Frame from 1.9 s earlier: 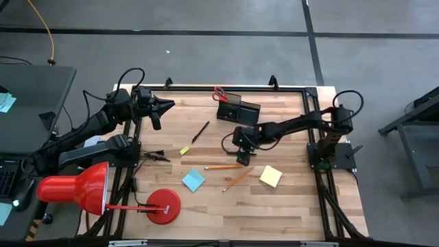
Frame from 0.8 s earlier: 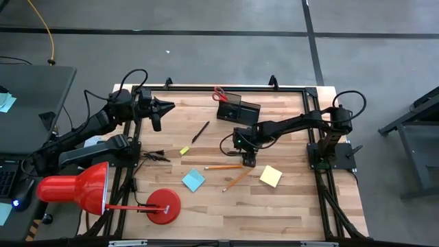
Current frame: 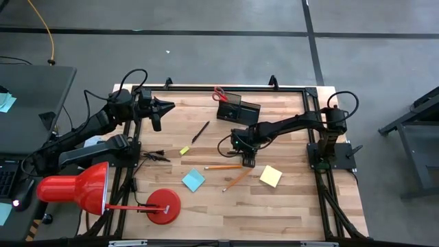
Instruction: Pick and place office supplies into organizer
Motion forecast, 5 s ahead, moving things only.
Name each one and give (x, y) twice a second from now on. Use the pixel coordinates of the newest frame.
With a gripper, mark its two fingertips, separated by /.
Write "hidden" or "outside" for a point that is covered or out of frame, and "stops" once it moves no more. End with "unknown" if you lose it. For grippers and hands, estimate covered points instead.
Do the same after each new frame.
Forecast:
black pen: (241, 154) (241, 153) (235, 149) (231, 139) (221, 125) (208, 113) (201, 108) stops
robot's left gripper: (174, 104)/(175, 105) (174, 104)/(175, 105) (174, 103)/(175, 105) (174, 103)/(175, 105) (175, 105)/(175, 106) (180, 106)/(180, 110) (180, 98)/(179, 104) (184, 99)/(183, 104) (193, 98)/(192, 104) (198, 98)/(197, 101) (198, 100)/(198, 101)
robot's right gripper: (244, 157)/(245, 152) (244, 156)/(244, 156) (236, 151)/(236, 150) (230, 143)/(230, 143) (223, 128)/(224, 128) (209, 116)/(209, 116) (202, 110)/(202, 109) stops

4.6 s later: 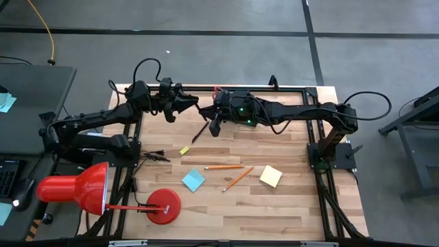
black pen: (198, 108) (199, 106) (199, 105) (214, 96) (227, 91) (232, 95) (235, 99) (234, 101) stops
robot's left gripper: (199, 99)/(198, 101) (199, 100)/(198, 101) (199, 96)/(199, 97) (214, 86)/(214, 87) (231, 82)/(231, 84) (234, 84)/(235, 85) (237, 86)/(239, 91) (239, 94)/(239, 98) (239, 119)/(238, 120) (234, 140)/(233, 141) (220, 145)/(220, 146)
robot's right gripper: (200, 111)/(200, 111) (200, 113)/(201, 112) (211, 135)/(213, 130) (230, 148)/(232, 145) (236, 141)/(239, 139) (238, 144)/(240, 141) (239, 144)/(241, 142) (239, 143)/(241, 141) (239, 150)/(241, 147) (252, 167)/(252, 164) (261, 170)/(259, 166)

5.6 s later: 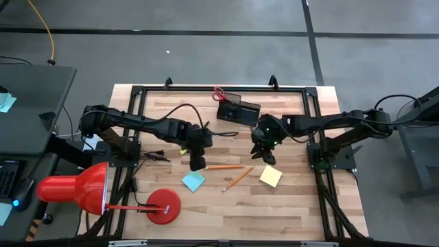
black pen: (200, 132) (200, 132) (200, 132) (200, 132) (200, 132) (201, 132) (201, 132) (204, 134) (207, 138) (210, 142) (212, 145)
robot's left gripper: (204, 152)/(204, 153) (196, 137)/(197, 138) (195, 123)/(197, 124) (202, 130)/(205, 134) (201, 129)/(204, 132) (200, 131)/(203, 134) (200, 131)/(203, 134) (201, 129)/(204, 132) (205, 133)/(208, 136) (206, 141)/(208, 145) (211, 144)/(212, 146)
robot's right gripper: (252, 158)/(251, 154) (243, 151)/(243, 147) (239, 147)/(239, 143) (239, 149)/(239, 144) (239, 149)/(239, 145) (240, 150)/(239, 145) (240, 150)/(239, 146) (238, 145)/(239, 142) (240, 149)/(241, 146) stops

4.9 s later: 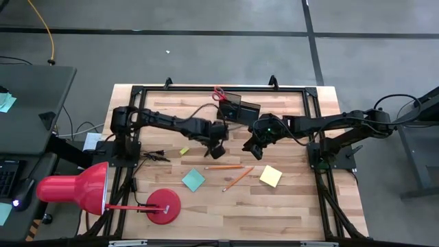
robot's left gripper: (213, 142)/(215, 144) (207, 144)/(208, 146) (206, 146)/(207, 148) (209, 144)/(210, 146) (214, 150)/(214, 152) (211, 147)/(213, 155) (209, 146)/(211, 153) (208, 147)/(210, 153) (208, 151)/(210, 155) (209, 151)/(209, 152) (210, 148)/(210, 148)

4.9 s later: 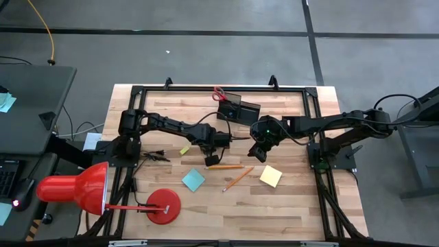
robot's left gripper: (210, 147)/(210, 148) (206, 147)/(206, 147) (200, 143)/(200, 149) (201, 145)/(201, 151) (200, 145)/(200, 152) (197, 143)/(198, 149) (200, 143)/(201, 149) (199, 146)/(200, 151) (199, 147)/(200, 149) (199, 146)/(199, 146) (218, 135)/(218, 135)
robot's right gripper: (248, 155)/(249, 152) (257, 160)/(258, 157) (252, 160)/(253, 157) (246, 161)/(246, 157) (245, 168)/(244, 164) (245, 167)/(244, 163) stops

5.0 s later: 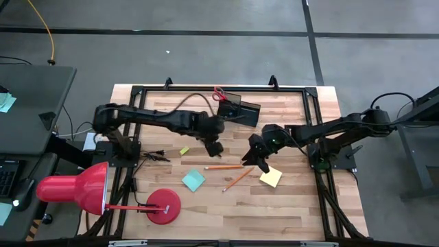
black pen: (211, 148) (211, 148) (211, 148) (211, 148) (211, 148) (211, 148) (211, 148) (207, 152) (205, 146) (208, 139) (214, 132)
robot's left gripper: (218, 135)/(218, 135) (235, 124)/(235, 124) (218, 115)/(218, 115) (210, 116)/(210, 116) (209, 120)/(209, 120) (209, 120)/(209, 120) (209, 120)/(209, 120) (209, 122)/(209, 122) (209, 120)/(209, 120) (205, 114)/(205, 116) (203, 87)/(204, 95)
robot's right gripper: (243, 165)/(242, 161) (234, 157)/(235, 154) (205, 160)/(208, 155) (209, 151)/(215, 144) (208, 153)/(214, 148) (209, 151)/(213, 146) (210, 152)/(214, 147) (209, 156)/(209, 156) (205, 145)/(205, 145) (209, 141)/(209, 140) (216, 133)/(216, 133)

